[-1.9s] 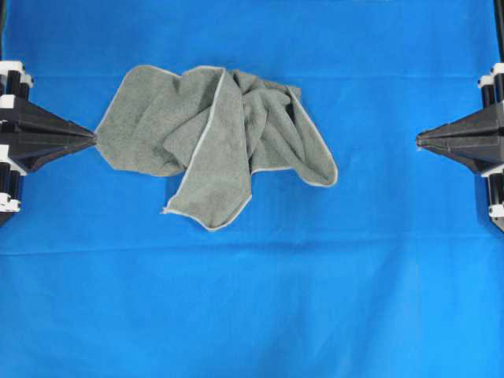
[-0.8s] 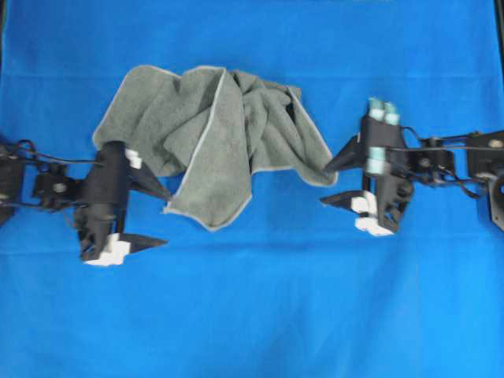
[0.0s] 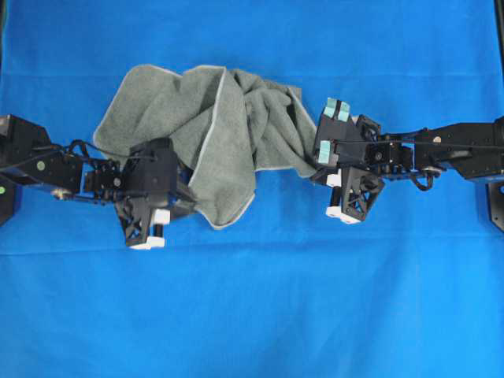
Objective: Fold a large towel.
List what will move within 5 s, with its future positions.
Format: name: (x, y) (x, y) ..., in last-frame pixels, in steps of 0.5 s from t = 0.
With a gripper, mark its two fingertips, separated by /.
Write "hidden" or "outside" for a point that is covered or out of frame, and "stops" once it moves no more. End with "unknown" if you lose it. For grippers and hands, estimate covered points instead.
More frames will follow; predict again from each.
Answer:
grey-green towel: (213, 135) (212, 131) (236, 120) (242, 81) (259, 135) (269, 166) (265, 128) (262, 101) (263, 127) (264, 148) (264, 148)
robot's left gripper: (188, 198)/(188, 216) (177, 190)/(177, 197) (125, 96)/(125, 104) outside outside outside outside outside (130, 117)/(133, 122) (136, 177)/(138, 183) (134, 182)/(140, 200)
robot's right gripper: (309, 188)/(312, 173) (311, 180)/(314, 166) (365, 119)/(368, 101) (454, 20)/outside outside outside (446, 38)/(458, 18) outside (398, 137)/(407, 125) (391, 207)/(397, 195) (378, 229)/(397, 193)

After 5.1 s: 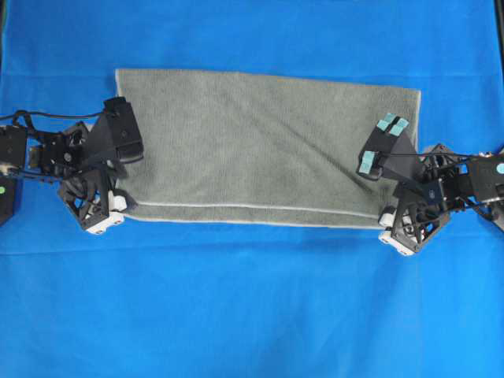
grey-green towel: (264, 148) (264, 148) (264, 148) (264, 148) (264, 148) (258, 135) (252, 123) (262, 121) (273, 119) (331, 148) (386, 166)
robot's left gripper: (132, 175)/(142, 208) (128, 141)/(137, 187) (122, 59)/(144, 99) (130, 70)/(149, 105) (131, 100)/(134, 106) (123, 110)/(125, 117) (100, 106)/(101, 115) (115, 206)/(113, 216) (205, 285)/(202, 295) (323, 336)/(320, 348) (383, 372)/outside
robot's right gripper: (376, 231)/(397, 191) (373, 207)/(390, 162) (387, 99)/(420, 67) (378, 113)/(407, 83) (381, 117)/(390, 106) (389, 102)/(399, 89) (387, 102)/(398, 86) (385, 20)/(400, 8) outside outside outside

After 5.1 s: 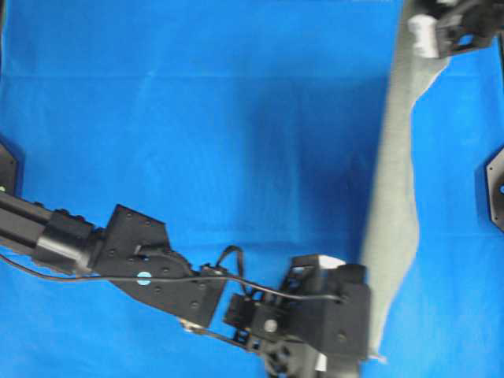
grey-green towel: (396, 169) (296, 191) (292, 185) (285, 183) (276, 179) (276, 179) (276, 179) (276, 179) (272, 176) (271, 163) (270, 150)
robot's left gripper: (368, 368)/outside (226, 325)/(226, 333) (225, 282)/(226, 305) (208, 263)/(207, 314) (192, 175)/(188, 229) (219, 57)/(229, 111) (260, 5)/(278, 45) (258, 9)/(276, 42) (260, 29)/(263, 34) outside (218, 21)/(220, 28)
robot's right gripper: outside (291, 26)/(303, 15) (275, 29)/(288, 11) (268, 50)/(290, 6) (313, 69)/(335, 19) (351, 72)/(377, 27) (359, 59)/(389, 26) (348, 75)/(374, 47) (349, 66)/(358, 55) outside (331, 23)/(340, 7)

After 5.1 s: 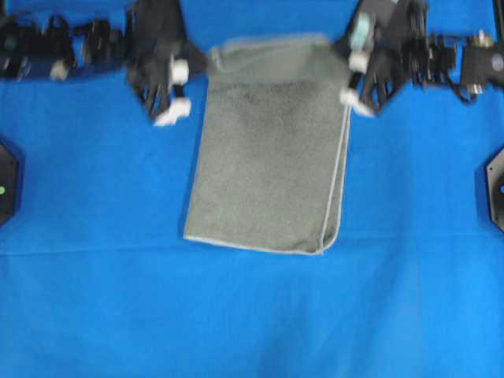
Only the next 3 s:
grey-green towel: (270, 147) (269, 168) (267, 178) stops
robot's left gripper: (212, 60)/(214, 67) (192, 195)/(191, 202) (189, 224)/(187, 238) (191, 215)/(183, 255) (172, 220)/(158, 266) (97, 171)/(81, 226) (56, 131)/(50, 182)
robot's right gripper: (332, 54)/(340, 37) (328, 195)/(331, 178) (317, 224)/(321, 206) (308, 260)/(313, 214) (318, 274)/(318, 219) (396, 199)/(395, 133) (442, 153)/(449, 99)

